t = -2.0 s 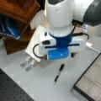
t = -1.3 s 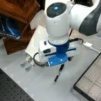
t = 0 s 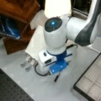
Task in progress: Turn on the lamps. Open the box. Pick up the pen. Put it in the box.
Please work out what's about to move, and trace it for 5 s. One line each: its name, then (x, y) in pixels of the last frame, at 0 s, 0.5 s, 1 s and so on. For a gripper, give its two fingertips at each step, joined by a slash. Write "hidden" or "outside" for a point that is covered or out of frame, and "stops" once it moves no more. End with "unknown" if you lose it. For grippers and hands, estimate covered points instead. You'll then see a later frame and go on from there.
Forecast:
black and silver pen: (59, 74) (59, 74) (59, 74) (59, 74) (59, 74) (59, 74) (59, 74) (59, 74) (60, 74) (62, 75) (62, 74)
gripper: (53, 71)/(66, 65) (54, 72)/(66, 66) (55, 72)/(67, 67) (55, 73)/(67, 67) (54, 73)/(66, 68) (53, 72)/(66, 69) (53, 72)/(66, 69) (53, 73)/(66, 70) (57, 72)/(65, 70) (61, 72)/(63, 71) (61, 71)/(63, 71)

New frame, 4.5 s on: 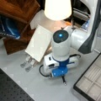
black and silver pen: (62, 75) (62, 74) (64, 70) (66, 64) (67, 61) (69, 58) (72, 55) (76, 55) (82, 57) (90, 62) (95, 70)
gripper: (61, 72)/(63, 71) (61, 71)/(63, 71) (63, 67)/(65, 67) (64, 63)/(66, 63) (66, 58)/(68, 58) (68, 55)/(70, 55) (72, 53)/(75, 53) (75, 52)/(77, 53) (84, 55)/(86, 56) (90, 58)/(92, 60) (97, 66)/(99, 67)

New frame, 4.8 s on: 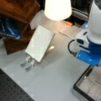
black and silver pen: (93, 67) (97, 75) (99, 82) (99, 84) (99, 84) (99, 84) stops
gripper: (94, 63)/(96, 64) (99, 70)/outside outside outside outside outside (95, 75)/outside (94, 72)/outside (89, 66)/outside (77, 54)/(92, 63) (64, 46)/(78, 54)

